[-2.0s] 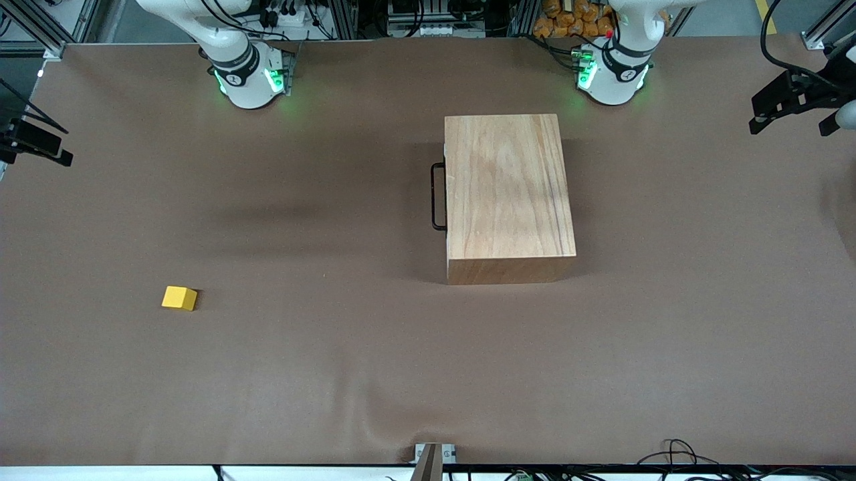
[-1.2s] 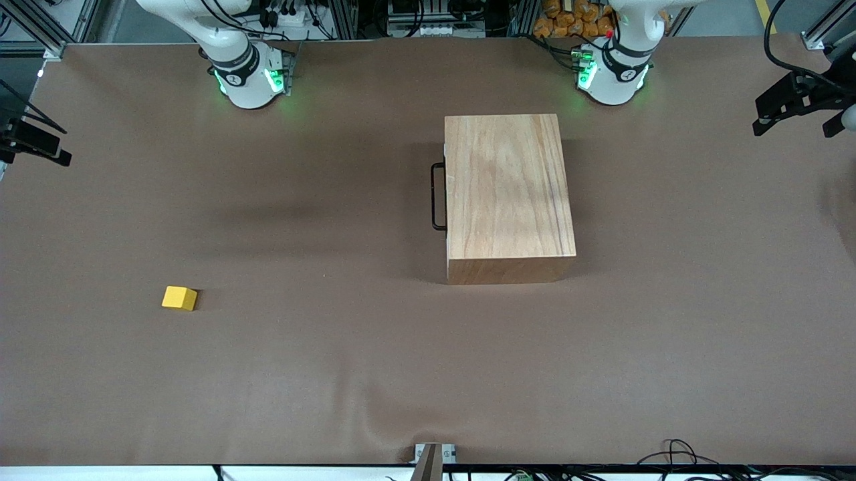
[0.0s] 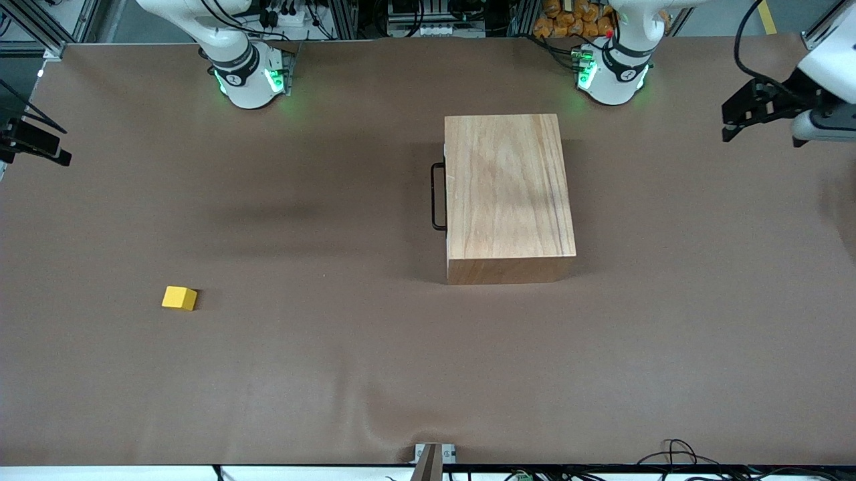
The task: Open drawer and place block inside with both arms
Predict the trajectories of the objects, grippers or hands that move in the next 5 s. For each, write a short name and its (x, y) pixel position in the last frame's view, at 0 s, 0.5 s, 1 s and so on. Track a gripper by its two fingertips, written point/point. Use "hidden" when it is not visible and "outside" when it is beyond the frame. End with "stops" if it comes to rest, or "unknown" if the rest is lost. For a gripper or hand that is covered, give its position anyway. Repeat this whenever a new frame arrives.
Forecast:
robot's left gripper: (727, 137)/(793, 141) (662, 152)/(723, 154) (642, 144)/(704, 149) (518, 148)/(573, 152) (448, 152)/(498, 153) (406, 186)/(451, 179) (386, 189)/(429, 183) (369, 185)/(411, 181) (366, 180)/(405, 176) (369, 182)/(407, 177) (383, 195)/(420, 189)

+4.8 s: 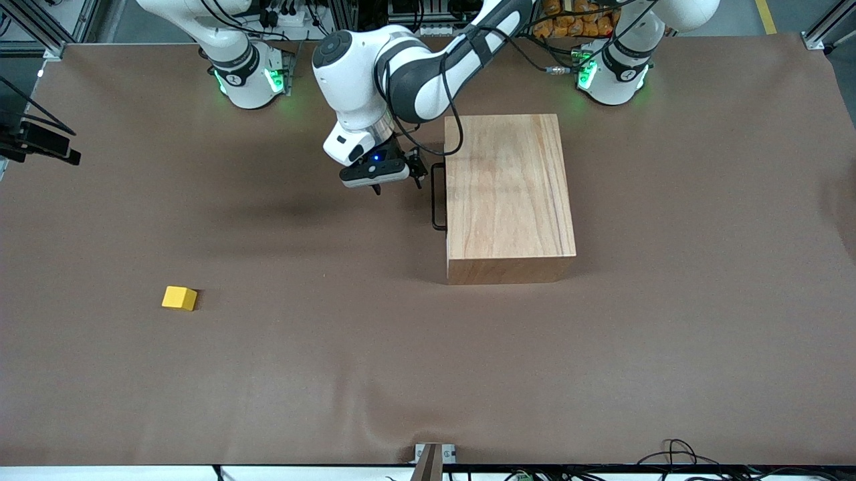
wooden drawer with black handle: (498, 196) (498, 196) (498, 196) (498, 196) (498, 196) (498, 196) (496, 196) (492, 196) (485, 196) (475, 196) (467, 196)
robot's left gripper: (378, 190)/(416, 184) (388, 201)/(424, 195) (395, 200)/(431, 194) (406, 199)/(441, 191) (407, 199)/(441, 192) (405, 201)/(438, 194) (397, 198)/(431, 192) (394, 198)/(428, 193) (387, 198)/(420, 194) (378, 196)/(412, 194) (369, 193)/(404, 192)
robot's right gripper: (27, 157)/(77, 159) (27, 158)/(77, 160) (28, 160)/(78, 162) (29, 160)/(79, 163) (29, 161)/(80, 164) (31, 162)/(81, 164) (42, 170)/(91, 173) (67, 204)/(113, 206) (81, 223)/(124, 226) (89, 235)/(129, 240) (124, 270)/(161, 274)

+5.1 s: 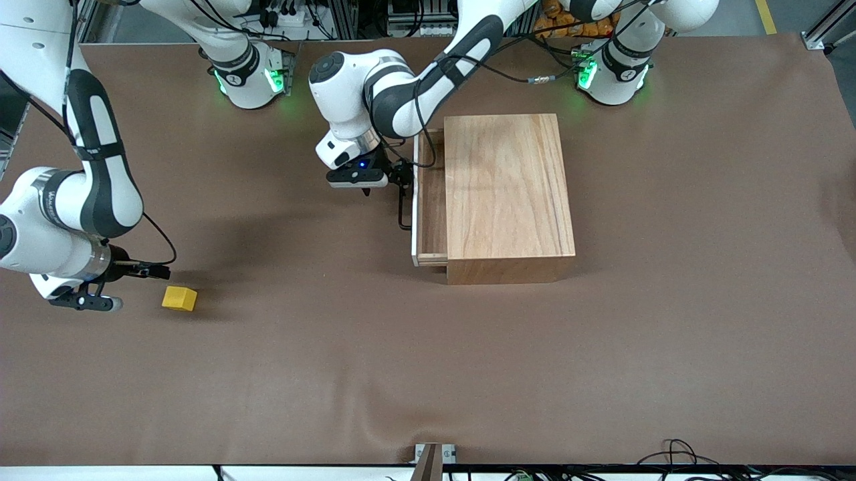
yellow block: (179, 298) (179, 298) (179, 298) (176, 299) (167, 300) (146, 290) (96, 253) (90, 231) (159, 227) (233, 223) (329, 215)
wooden drawer with black handle: (465, 196) (459, 196) (453, 196) (449, 197) (446, 197) (441, 198) (434, 197) stops
robot's left gripper: (368, 192)/(402, 192) (358, 188)/(393, 190) (354, 186)/(390, 186) (349, 181)/(385, 181) (349, 182)/(384, 183) (341, 181)/(377, 183) (326, 172)/(362, 177) (313, 170)/(353, 175) (362, 176)/(410, 178) (541, 223)/(598, 218) (680, 239)/(739, 231)
robot's right gripper: (128, 271)/(165, 275) (147, 290)/(183, 293) (163, 293)/(196, 298) (164, 297)/(196, 300) (171, 299)/(191, 301) (137, 292)/(158, 291) (70, 243)/(93, 239) (85, 233)/(109, 231) (156, 227)/(182, 225) (206, 224)/(232, 220) (322, 219)/(347, 216)

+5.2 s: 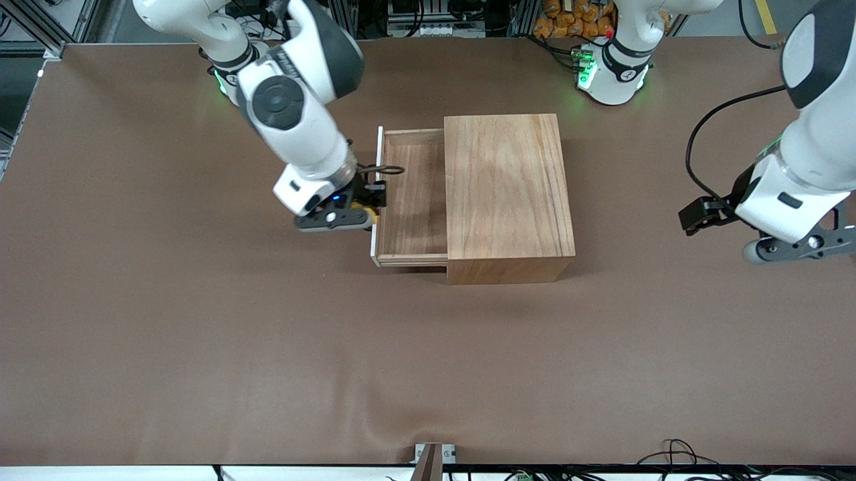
yellow block: (364, 211) hidden hidden hidden hidden (409, 215) stops
robot's left gripper: (690, 230)/(749, 222) (734, 201)/(793, 196) (745, 196)/(805, 192) (746, 188)/(807, 188) (750, 170)/(811, 170) (748, 168)/(809, 168) (747, 166)/(807, 164) (745, 166)/(805, 163) (740, 160)/(801, 157) stops
robot's right gripper: (352, 213)/(376, 210) (396, 210)/(418, 209) (400, 218)/(423, 217) (396, 214)/(433, 213) (379, 205)/(418, 207) (338, 200)/(380, 208) (255, 217)/(301, 218) (129, 203)/(177, 200) (53, 152)/(104, 153) (37, 148)/(89, 145) (35, 149)/(90, 149)

